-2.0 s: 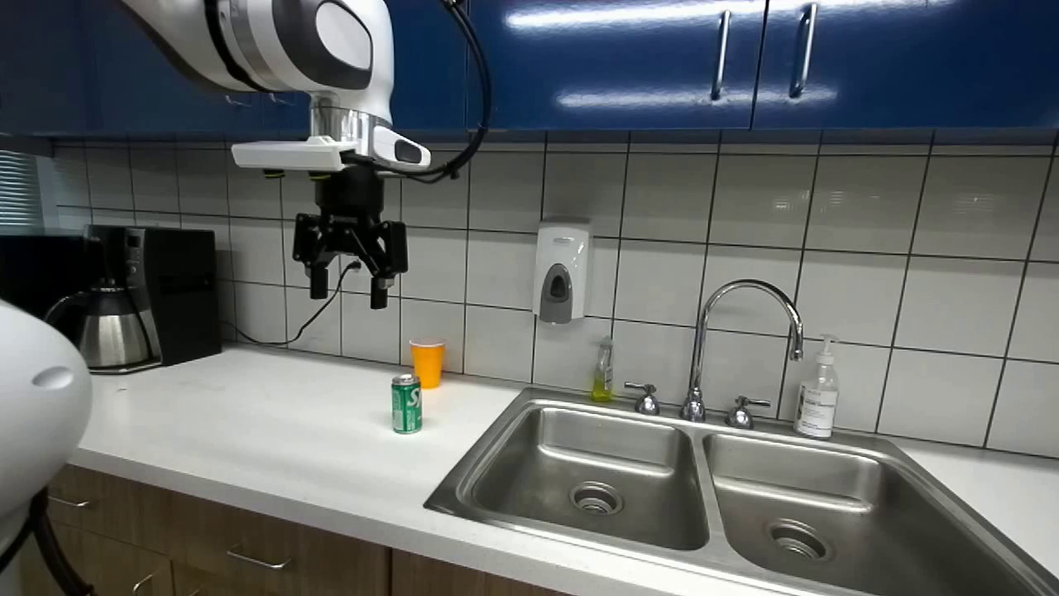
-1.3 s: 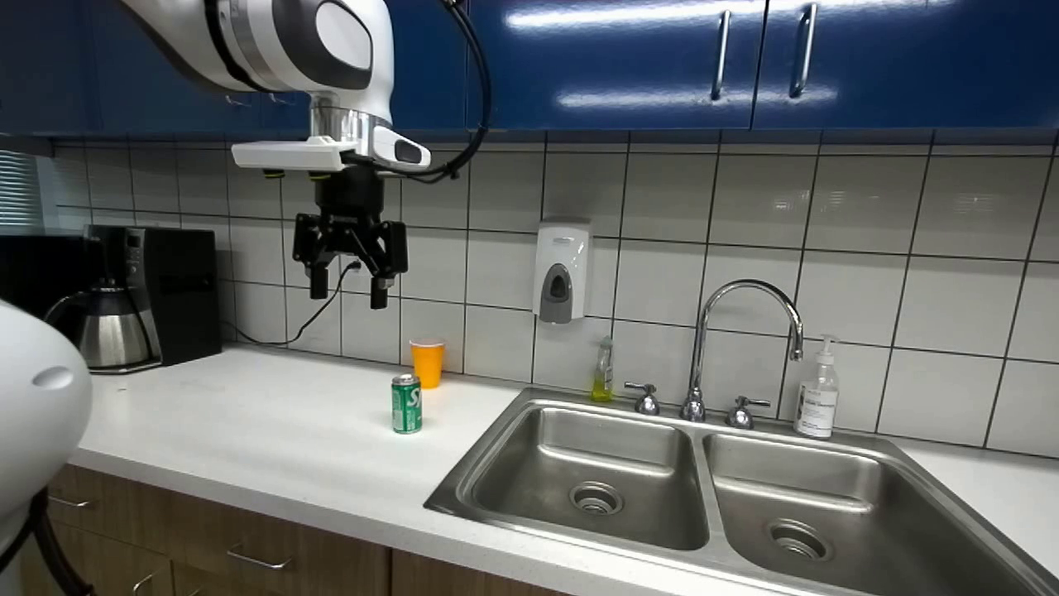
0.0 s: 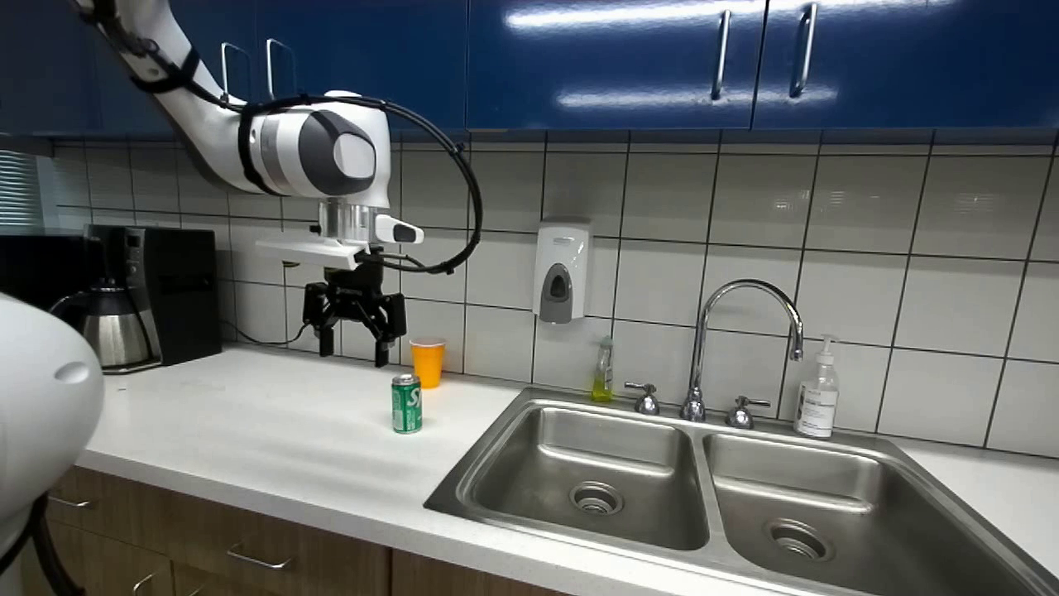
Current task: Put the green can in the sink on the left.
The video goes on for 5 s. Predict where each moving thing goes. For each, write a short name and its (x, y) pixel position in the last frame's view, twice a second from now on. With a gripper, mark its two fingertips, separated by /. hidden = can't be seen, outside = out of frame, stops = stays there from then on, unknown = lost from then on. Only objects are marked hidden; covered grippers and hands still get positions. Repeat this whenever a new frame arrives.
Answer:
green soda can: (407, 404) (407, 404) (407, 404) (407, 404) (407, 404) (407, 404) (407, 404) (408, 404) (408, 404) (414, 394) (422, 381)
gripper: (382, 365)/(329, 356) (377, 381)/(326, 374) (379, 381)/(332, 375) (395, 382)/(350, 378) (412, 382)/(370, 379) (418, 383)/(378, 380) (428, 384)/(388, 382) (433, 389)/(393, 387) (426, 394)/(398, 393) (425, 395)/(399, 394) (434, 377)/(408, 375)

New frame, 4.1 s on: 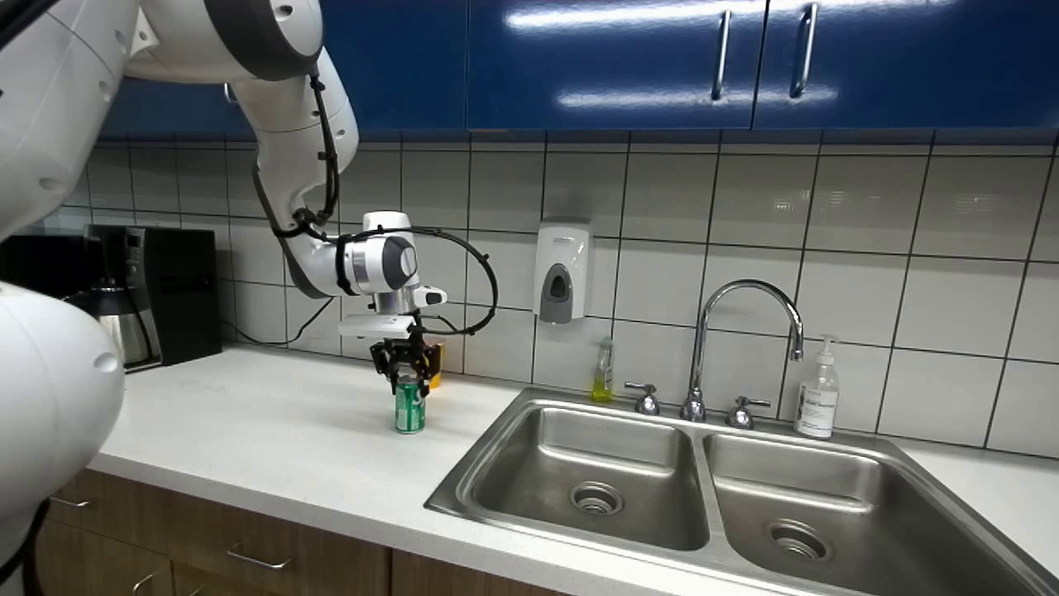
green soda can: (409, 404) (416, 391) (424, 378) (449, 379) (476, 383) (500, 383) (519, 381) (529, 392) (533, 411) (537, 431) (538, 454)
gripper: (425, 395)/(398, 393) (426, 393)/(400, 392) (438, 370)/(412, 369) (459, 365)/(434, 363) (490, 373)/(466, 370) (516, 374)/(491, 371) (536, 372)/(511, 368) (545, 373)/(520, 369) (553, 397)/(527, 391) (553, 424)/(527, 416) (555, 445)/(529, 436)

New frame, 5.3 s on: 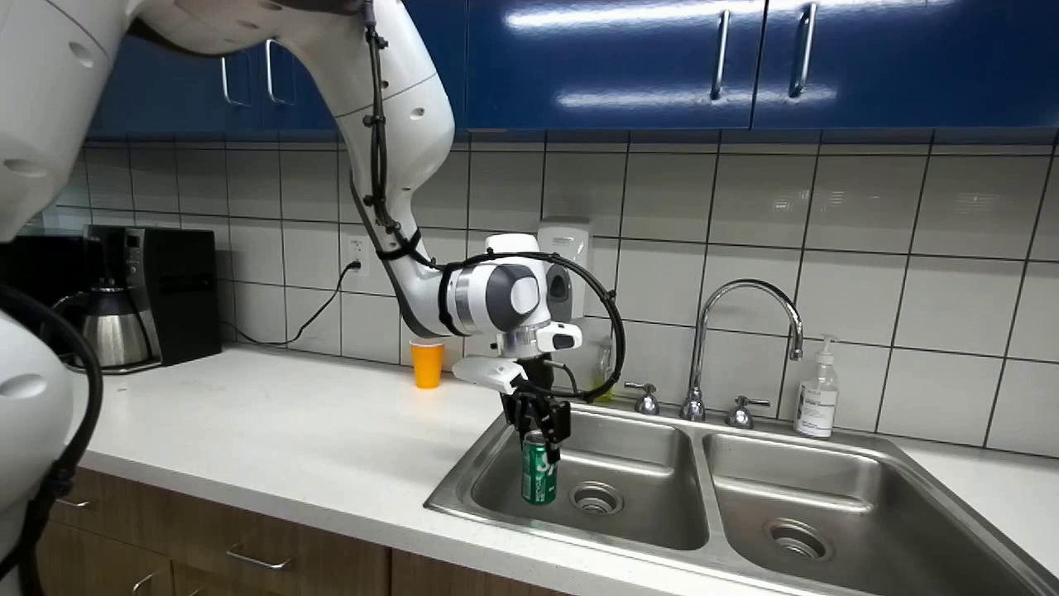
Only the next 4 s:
green soda can: (539, 469) (544, 480) (548, 491) (553, 498) (557, 500) stops
gripper: (554, 461)/(529, 452) (556, 475)/(530, 466) (561, 485)/(535, 476) (565, 495)/(540, 486) (571, 498)/(547, 489) (581, 496)/(546, 484) (587, 483)/(551, 473) (582, 463)/(545, 455) (559, 439)/(519, 433)

